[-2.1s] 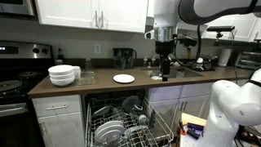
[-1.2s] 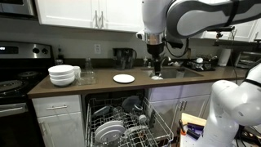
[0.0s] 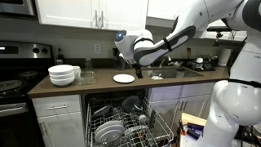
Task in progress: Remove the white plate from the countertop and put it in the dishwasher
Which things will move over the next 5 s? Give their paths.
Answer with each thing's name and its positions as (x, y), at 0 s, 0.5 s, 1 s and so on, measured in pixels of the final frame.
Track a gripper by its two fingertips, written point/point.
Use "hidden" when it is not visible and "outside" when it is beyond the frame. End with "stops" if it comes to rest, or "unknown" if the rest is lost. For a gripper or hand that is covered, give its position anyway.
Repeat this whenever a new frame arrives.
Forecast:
gripper: (140, 67)/(142, 77) (139, 66)/(141, 76) (134, 62)/(134, 73) (128, 70)/(126, 79) (128, 70)/(126, 79) (127, 69)/(125, 78) (121, 71)/(119, 80) stops

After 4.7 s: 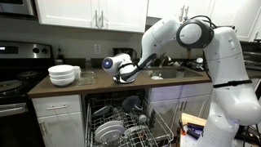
gripper: (121, 72)/(119, 81) (121, 72)/(119, 81) (123, 73)/(121, 82) (124, 74)/(122, 82) (123, 78)/(123, 81) (122, 78)/(122, 78) (119, 77)/(118, 77) (119, 70)/(119, 70) (118, 68)/(118, 68) (118, 66)/(118, 66) (115, 72)/(115, 72)

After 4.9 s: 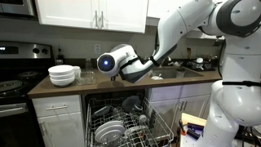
white plate: hidden (111, 73) hidden hidden hidden (110, 89) (106, 106) (114, 117) (114, 119) (115, 120) (115, 123)
gripper: (115, 71)/(115, 72) (113, 75)/(113, 76) (114, 76)/(114, 76) (119, 78)/(118, 79) (116, 84)/(116, 85) (113, 89)/(112, 90) (107, 104)/(107, 105) (116, 114)/(116, 114) (118, 112)/(118, 113) (118, 114)/(118, 115) (118, 117)/(118, 118)

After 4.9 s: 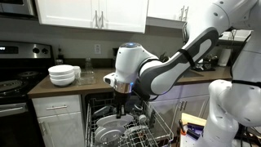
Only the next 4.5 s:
white plate: (115, 122) (115, 125) (114, 129) (115, 129) (114, 130) (115, 131) (115, 134) (114, 136) (113, 138) (113, 140)
gripper: (118, 116)/(118, 117) (118, 118)/(119, 119) (119, 119)/(120, 120) (120, 120)/(120, 120) (118, 121)/(118, 122) (116, 124)/(117, 124) (116, 127)/(116, 128) (114, 129)/(114, 130) (113, 131)/(114, 132) (113, 129)/(114, 133)

